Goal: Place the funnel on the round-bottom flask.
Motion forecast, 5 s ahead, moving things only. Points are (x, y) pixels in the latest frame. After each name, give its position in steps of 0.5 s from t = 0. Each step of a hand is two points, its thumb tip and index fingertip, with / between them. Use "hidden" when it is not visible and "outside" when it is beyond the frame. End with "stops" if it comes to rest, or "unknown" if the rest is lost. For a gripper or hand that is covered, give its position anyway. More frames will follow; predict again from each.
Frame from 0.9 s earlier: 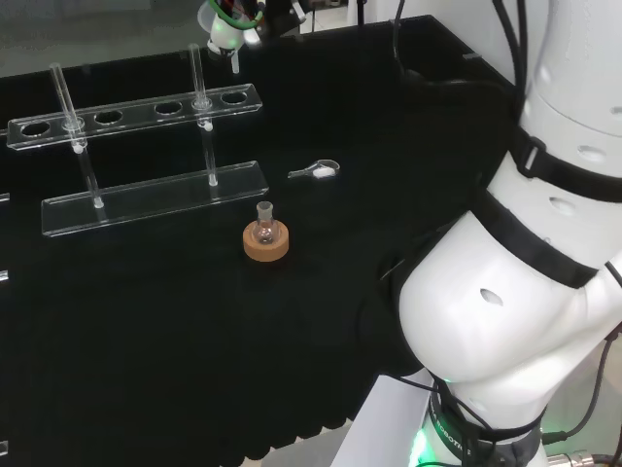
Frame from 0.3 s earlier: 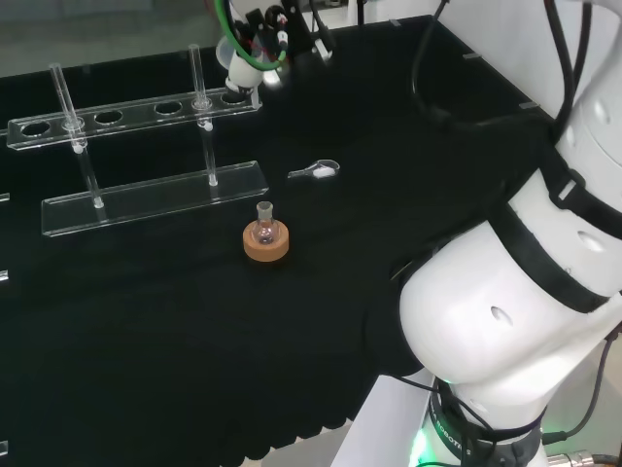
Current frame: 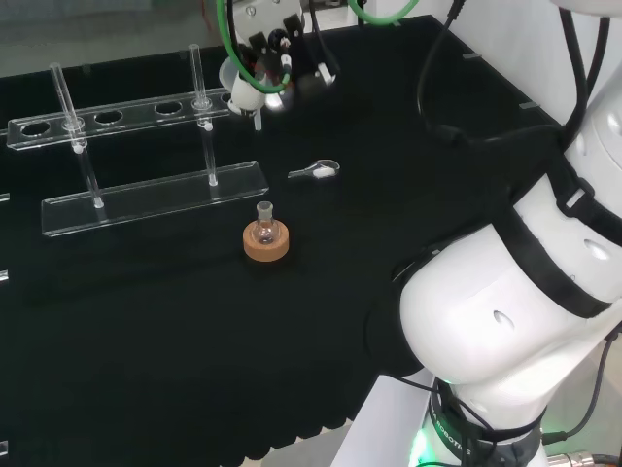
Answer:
translucent plastic funnel: (247, 87) (246, 125) (251, 150) (256, 162) (257, 169) (258, 176) (260, 183) (262, 187) stops
robot hand: (239, 110)/(274, 102) (237, 147)/(270, 138) (240, 171)/(268, 161) (245, 182)/(273, 170) (246, 188)/(273, 175) (247, 194)/(273, 181) (249, 200)/(274, 186) (251, 203)/(277, 188) stops

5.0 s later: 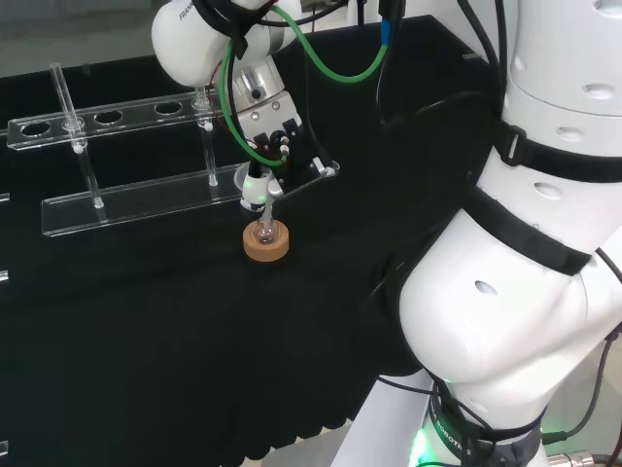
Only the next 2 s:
robot hand: (251, 207)/(275, 191) (247, 206)/(278, 187) (240, 191)/(283, 176) (241, 173)/(296, 161) (249, 159)/(311, 146)

